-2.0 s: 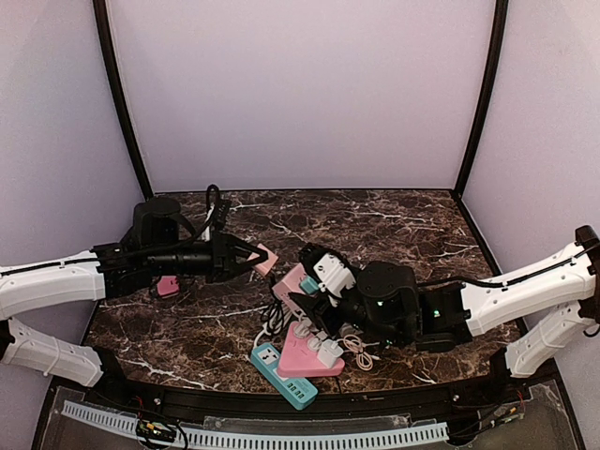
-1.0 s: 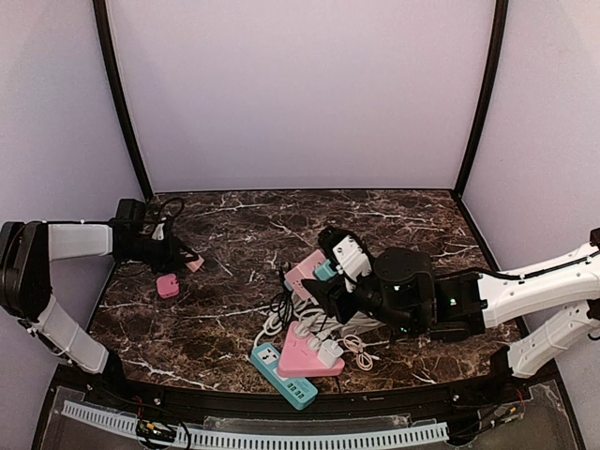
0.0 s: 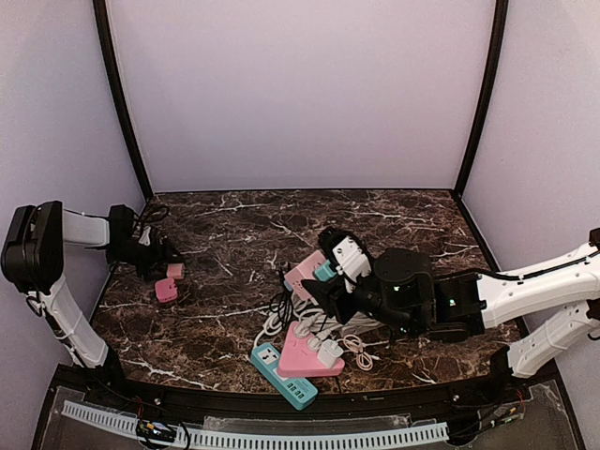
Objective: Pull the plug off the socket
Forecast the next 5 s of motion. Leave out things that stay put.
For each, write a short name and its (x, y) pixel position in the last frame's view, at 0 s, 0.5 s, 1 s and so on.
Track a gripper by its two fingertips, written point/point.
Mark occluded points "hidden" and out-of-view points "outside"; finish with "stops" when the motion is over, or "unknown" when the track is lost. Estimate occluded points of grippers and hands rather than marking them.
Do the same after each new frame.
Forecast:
pink cube socket: (307, 276) (307, 272) (314, 259) (335, 230) (326, 236) (314, 239) (306, 241) (302, 243) (299, 244) stops
blue plug with black cable: (288, 284) (287, 281) (297, 271) (314, 244) (303, 253) (291, 257) (284, 258) (281, 258) stops
teal plug: (325, 271) (324, 266) (335, 246) (363, 215) (355, 224) (342, 229) (332, 231) (327, 233) (324, 233) stops
white adapter plug: hidden hidden (325, 277) (352, 245) (347, 252) (335, 256) (326, 259) (322, 261) stops
robot's left gripper: (167, 274)/(183, 259) (155, 262)/(177, 246) (166, 232)/(187, 222) (231, 214)/(242, 225) (268, 233)/(278, 266) (270, 237)/(284, 273) (272, 244)/(284, 271) (275, 250)/(285, 270) (277, 254)/(285, 269) (279, 260)/(283, 270) (279, 261)/(283, 271)
robot's right gripper: (304, 280)/(326, 261) (303, 276)/(323, 258) (313, 258)/(332, 245) (343, 223)/(356, 220) (337, 229)/(346, 232) (320, 230)/(333, 236) (311, 237)/(325, 244) (306, 237)/(321, 244) stops

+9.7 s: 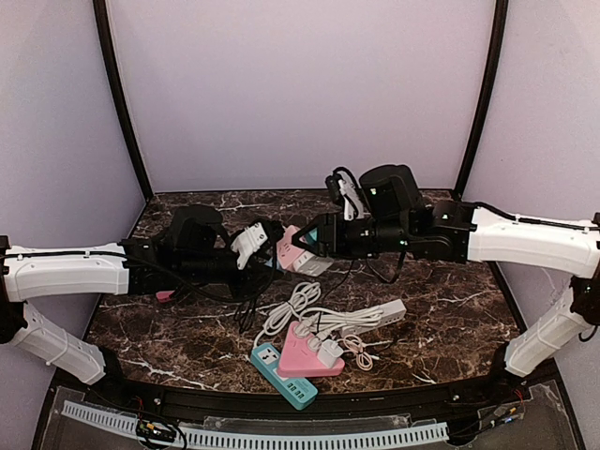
pink cube socket: (292, 247) (294, 248) (296, 248) (297, 248) (298, 248) (299, 247) (304, 247) (305, 247) (308, 245) (311, 243) (314, 241)
blue plug with black cable: (276, 263) (277, 264) (279, 264) (279, 264) (280, 264) (281, 264) (285, 263) (287, 263) (289, 261) stops
teal plug: (311, 235) (315, 236) (319, 237) (322, 237) (322, 237) (323, 236) (330, 235) (332, 235) (334, 233) (338, 232) (342, 230)
white adapter plug: (313, 264) (316, 264) (318, 265) (319, 265) (320, 265) (321, 264) (325, 264) (327, 264) (329, 262) (333, 262) (335, 261)
robot's left gripper: (277, 265)/(282, 275) (277, 264)/(282, 274) (278, 265)/(283, 275) (279, 265)/(283, 275) (279, 264)/(283, 274) (279, 264)/(284, 274) (281, 262)/(286, 272) (283, 260)/(288, 270) (286, 259)/(290, 269) stops
robot's right gripper: (296, 239)/(316, 242) (300, 239)/(317, 243) (304, 239)/(318, 247) (305, 240)/(319, 247) (306, 239)/(322, 245) (308, 240)/(323, 246) (313, 238)/(327, 246) (316, 237)/(330, 244) (317, 235)/(333, 242) (321, 233)/(336, 241) (324, 233)/(337, 241)

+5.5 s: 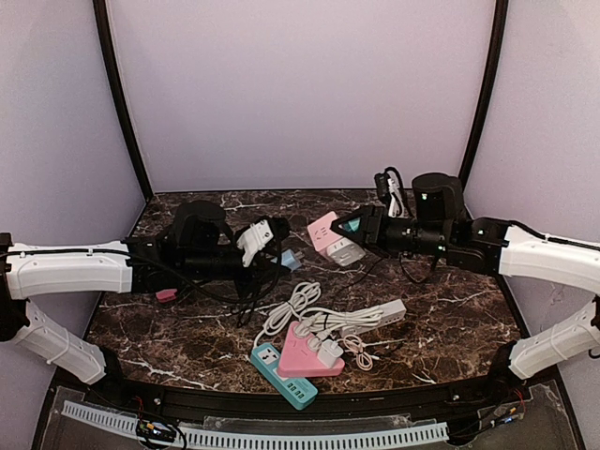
pink cube socket: (328, 233) (344, 239) (345, 237) (347, 239) (348, 241) (344, 245) (322, 250) (311, 253) (300, 255) (291, 256) (288, 252)
blue plug with black cable: (288, 261) (285, 261) (223, 243) (180, 266) hidden (172, 285) stops
teal plug: (353, 225) (362, 231) (366, 228) (371, 232) (373, 233) (372, 233) (354, 232) (343, 234) (330, 235) (320, 235) (315, 231)
white adapter plug: (345, 251) (360, 255) (363, 253) (366, 257) (367, 259) (364, 262) (344, 266) (332, 270) (321, 271) (311, 270) (309, 265)
robot's left gripper: (284, 260)/(289, 270) (280, 260)/(285, 270) (216, 243)/(224, 247) (171, 275)/(179, 277) (166, 282)/(177, 284) (157, 275)/(188, 279) (180, 222)/(206, 228) (270, 232)/(274, 254) (286, 250)/(281, 268) (287, 258)/(284, 274) (288, 269)/(286, 277)
robot's right gripper: (334, 225)/(349, 234) (348, 230)/(365, 237) (353, 222)/(369, 227) (353, 235)/(369, 238) (356, 235)/(371, 238) (353, 238)/(368, 240) (334, 243)/(341, 238) (320, 247)/(326, 241) (303, 252)/(311, 247) (297, 252)/(304, 246) (294, 258)/(300, 251)

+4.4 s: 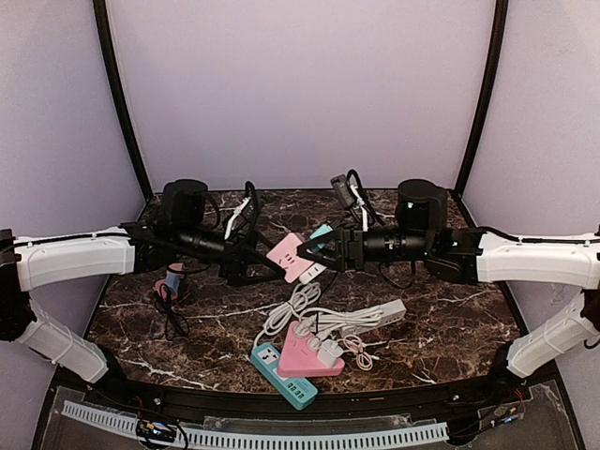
pink cube socket: (292, 257) (289, 253) (286, 249) (283, 246) (275, 241) (274, 241) (273, 241) (269, 233) stops
teal plug: (322, 236) (316, 232) (311, 228) (306, 224) (297, 220) (295, 220) (294, 220) (288, 212) (292, 218) (293, 220) (290, 216)
white adapter plug: (312, 271) (309, 266) (307, 262) (304, 257) (295, 250) (294, 252) (293, 252) (289, 240) (292, 249) stops
robot's left gripper: (285, 258)/(284, 275) (288, 268)/(286, 277) (288, 270)/(286, 278) (278, 250)/(281, 259) (268, 244)/(273, 252) (267, 245)/(272, 252) (266, 246)/(272, 253) (260, 237)/(268, 244) (264, 243)/(269, 250) (265, 246)/(270, 253) (261, 241)/(268, 249)
robot's right gripper: (299, 251)/(306, 246) (294, 257)/(301, 250) (295, 258)/(303, 250) (308, 238)/(324, 234) (308, 244)/(320, 242) (296, 237)/(308, 235) (290, 239)/(300, 238) (291, 243)/(302, 243) (292, 233)/(302, 232) (285, 240)/(295, 240) (283, 249)/(294, 248)

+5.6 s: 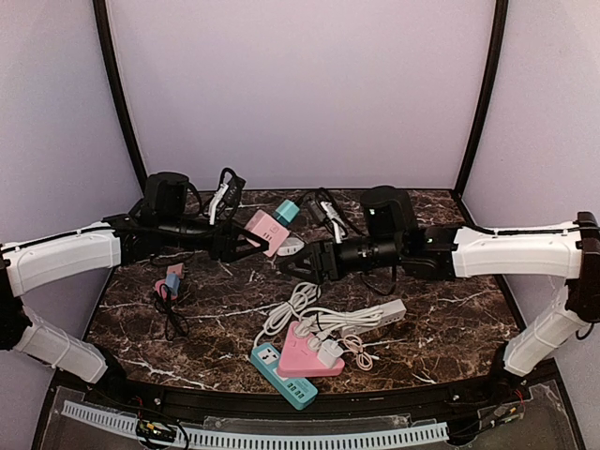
white adapter plug: (290, 247) (291, 249) (289, 256) (288, 259) (287, 258) hidden hidden hidden hidden hidden hidden
robot's right gripper: (281, 268)/(295, 264) (287, 241)/(305, 235) (285, 263)/(301, 254) (278, 275)/(300, 259) (269, 274)/(288, 255) (273, 271)/(286, 255) (279, 262)/(284, 256) (281, 260)/(285, 254) (280, 257)/(285, 252) (279, 263)/(283, 258) (277, 265)/(281, 260)

